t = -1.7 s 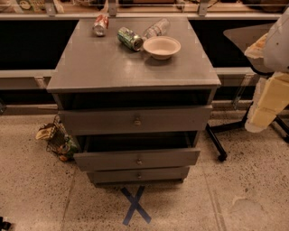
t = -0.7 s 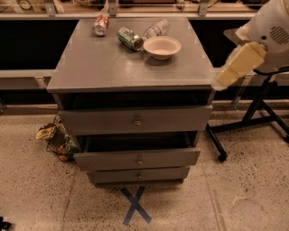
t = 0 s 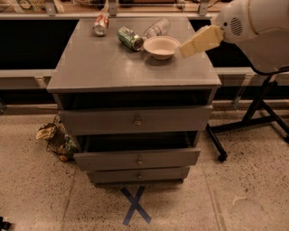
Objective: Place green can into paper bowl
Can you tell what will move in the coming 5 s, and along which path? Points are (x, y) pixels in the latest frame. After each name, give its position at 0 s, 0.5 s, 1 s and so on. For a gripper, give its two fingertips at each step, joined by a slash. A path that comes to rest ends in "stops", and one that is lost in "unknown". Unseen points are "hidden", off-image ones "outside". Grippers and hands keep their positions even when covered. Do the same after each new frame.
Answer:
robot gripper: (182, 55)/(177, 50) (157, 45)/(154, 39) (147, 42)/(144, 36) (143, 43)/(140, 37) (140, 42)/(137, 37) (135, 40)/(133, 35) (131, 39)/(128, 34) (123, 42)/(121, 37) (118, 45)/(116, 40) (116, 48)/(115, 42) (119, 48)/(119, 40)

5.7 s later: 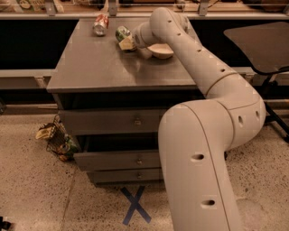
green can: (126, 38) (124, 35) (130, 28) (142, 22) (156, 25) (163, 30) (165, 35) (167, 41) (171, 47) (167, 45) (168, 45)
robot gripper: (121, 48)/(125, 37) (121, 44)/(125, 34) (127, 37)/(131, 26) (138, 31)/(142, 21) (151, 34)/(155, 24) (159, 40)/(163, 29) (160, 44)/(164, 33) (154, 46)/(156, 34) (147, 49)/(148, 36) (151, 46)/(151, 38) (161, 43)/(160, 37)

